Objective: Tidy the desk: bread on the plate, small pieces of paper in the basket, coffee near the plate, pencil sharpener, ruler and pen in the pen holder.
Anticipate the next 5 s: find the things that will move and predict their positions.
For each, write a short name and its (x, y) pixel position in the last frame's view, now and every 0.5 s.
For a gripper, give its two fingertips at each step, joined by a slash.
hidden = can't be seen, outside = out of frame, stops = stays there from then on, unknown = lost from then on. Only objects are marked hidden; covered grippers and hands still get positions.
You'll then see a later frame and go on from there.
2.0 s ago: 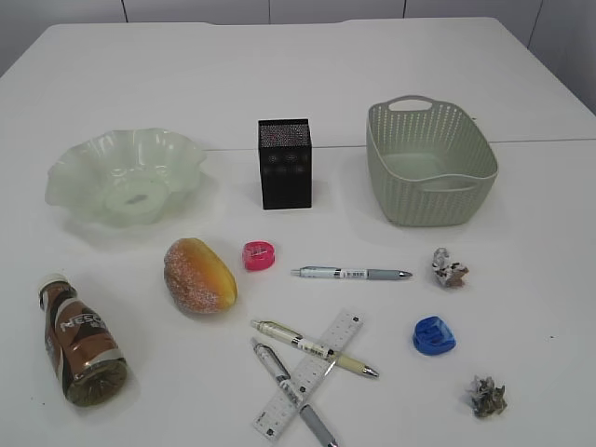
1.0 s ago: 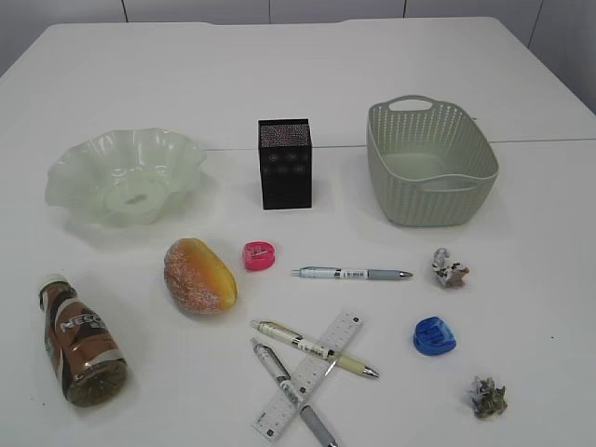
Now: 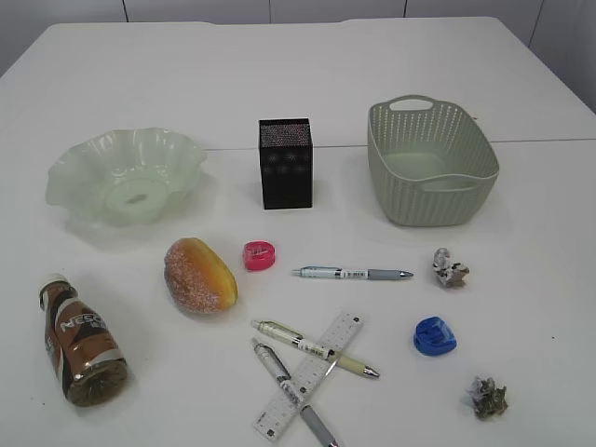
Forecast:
sugared bread roll: (199, 276) (199, 276) (199, 276) (199, 276) (199, 276) (199, 276) (197, 276) (188, 281) (177, 278) (172, 219) (129, 135)
robot's left gripper: outside outside (53, 205)/(117, 178) (138, 198)/(198, 179) (156, 237)/(213, 221) (165, 263)/(220, 248) (171, 277)/(223, 263) (172, 287)/(210, 278) (159, 292)/(178, 290) (180, 232)/(198, 229) (112, 131)/(131, 131)

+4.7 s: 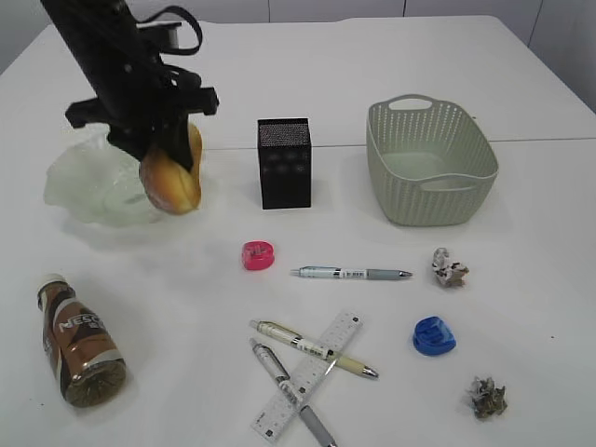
sugared bread roll: (172, 171) (99, 111) (116, 144) (116, 151) (102, 151) (131, 169) (134, 184) (139, 190) stops
robot's left gripper: (168, 177)/(187, 175) (91, 103)/(109, 102) (109, 135)/(129, 135) (96, 142)/(143, 140) (83, 138)/(129, 141) (94, 151)/(145, 150) (76, 119)/(127, 118) (61, 63)/(109, 59) outside/(7, 39) outside outside
robot's right gripper: outside outside outside outside outside outside outside outside (548, 354)/outside (473, 374)/(522, 374) (462, 373)/(507, 371)

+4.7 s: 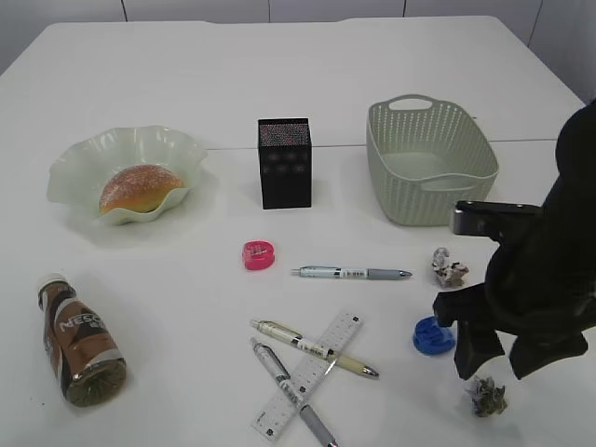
dark crumpled paper ball: (488, 397) (488, 397) (489, 398) (488, 400) (487, 370) (490, 288) (486, 180) (466, 84) (441, 113) (435, 155) (444, 178)
robot's right gripper: (464, 374)/(511, 374) (463, 383)/(508, 380) (464, 405)/(508, 401) (466, 407)/(506, 403) (485, 405)/(487, 405) (503, 376)/(504, 376) (496, 147)/(497, 147) (441, 74)/(442, 74) (446, 113)/(447, 113) (421, 134)/(459, 131) (427, 128)/(468, 126)

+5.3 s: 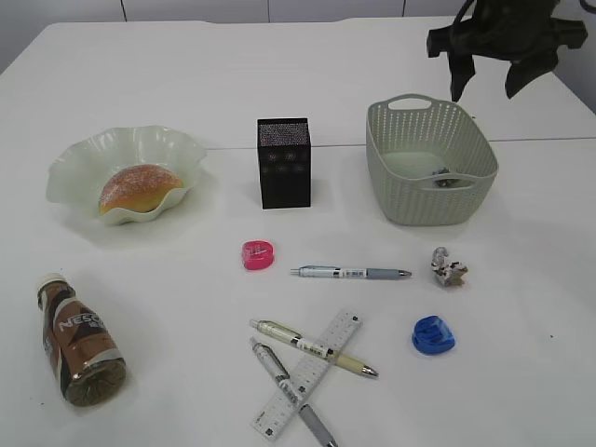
light crumpled paper ball: (449, 268) (449, 268) (449, 268) (449, 268) (449, 268) (450, 270) (454, 276) (460, 281) (459, 230) (450, 123) (450, 114)
robot's right gripper: (457, 98)/(504, 94) (469, 127)/(512, 121) (465, 215)/(502, 208) (438, 250)/(473, 245) (430, 266)/(463, 261) (430, 270)/(462, 264) (431, 276)/(459, 271) (448, 275)/(448, 275) (443, 249)/(443, 249) (438, 111)/(438, 111) (426, 99)/(437, 99)

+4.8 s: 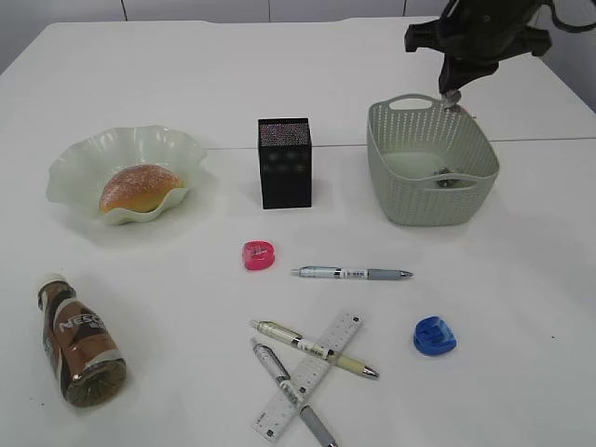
light crumpled paper ball: (451, 99) (450, 131) (448, 164) (448, 177) stops
robot's left gripper: outside outside outside outside outside/(37, 248) (9, 313)/(58, 293) (26, 321)/(72, 301) (30, 316)/(69, 300) (20, 317)/(68, 296) (27, 335)/(88, 307) (38, 333)/(96, 305)
robot's right gripper: (444, 88)/(444, 88) (409, 118)/(443, 118) (421, 125)/(462, 124) (405, 116)/(445, 119) (385, 90)/(425, 101) (388, 66)/(428, 78) stops

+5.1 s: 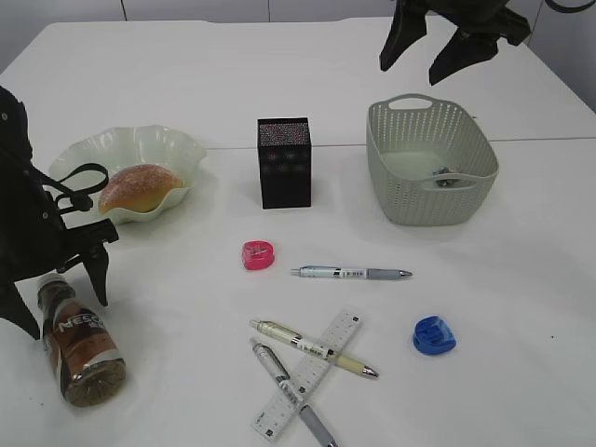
brown Nescafe coffee bottle: (81, 345) (68, 348) (54, 351) (31, 351) (14, 315) (20, 258) (39, 221) (58, 185) (73, 206) (90, 223) (98, 227)
robot's left gripper: (39, 333)/(96, 305) (46, 342)/(97, 317) (47, 334)/(75, 325) (24, 333)/(52, 331) (13, 302)/(40, 302) outside/(20, 198) (24, 135)/(49, 133) (45, 166)/(68, 164) (61, 182)/(83, 181) (81, 205)/(105, 204) (81, 201)/(119, 202)
robot's right gripper: (385, 65)/(426, 78) (385, 65)/(426, 78) (385, 65)/(426, 78) (394, 68)/(435, 78) (406, 71)/(448, 78) (405, 71)/(446, 78) (407, 74)/(448, 76) stops

